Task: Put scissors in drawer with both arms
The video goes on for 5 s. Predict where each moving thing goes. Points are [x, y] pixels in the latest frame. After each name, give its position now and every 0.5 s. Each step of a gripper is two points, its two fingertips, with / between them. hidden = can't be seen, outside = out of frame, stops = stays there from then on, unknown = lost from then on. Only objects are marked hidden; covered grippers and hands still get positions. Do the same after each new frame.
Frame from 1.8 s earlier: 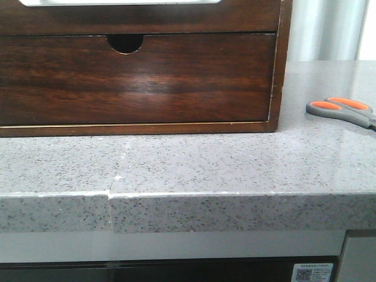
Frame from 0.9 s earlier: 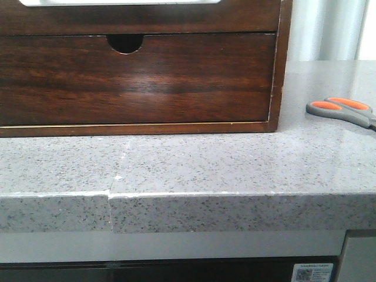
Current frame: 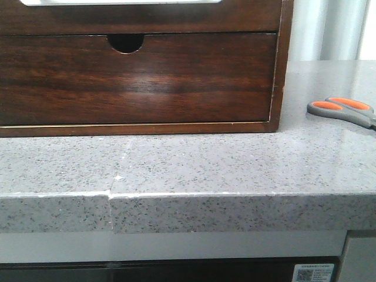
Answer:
dark wooden drawer with white handle: [140, 16] [140, 16] [140, 16] [140, 16] [140, 16] [140, 16] [140, 16] [140, 16] [141, 15] [145, 15] [153, 15]
left gripper: outside outside outside outside outside outside [73, 11]/[59, 0] [73, 3]/[62, 0] [67, 2]/[58, 0] [63, 2]/[56, 0] outside

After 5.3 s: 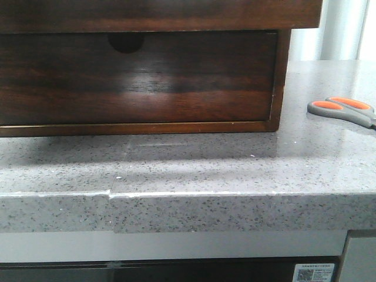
dark wooden drawer with white handle: [159, 15] [163, 17] [163, 24] stops
right gripper: outside outside outside outside outside outside [372, 96]/[375, 93] [359, 119]/[375, 113] [361, 126]/[375, 119] outside outside

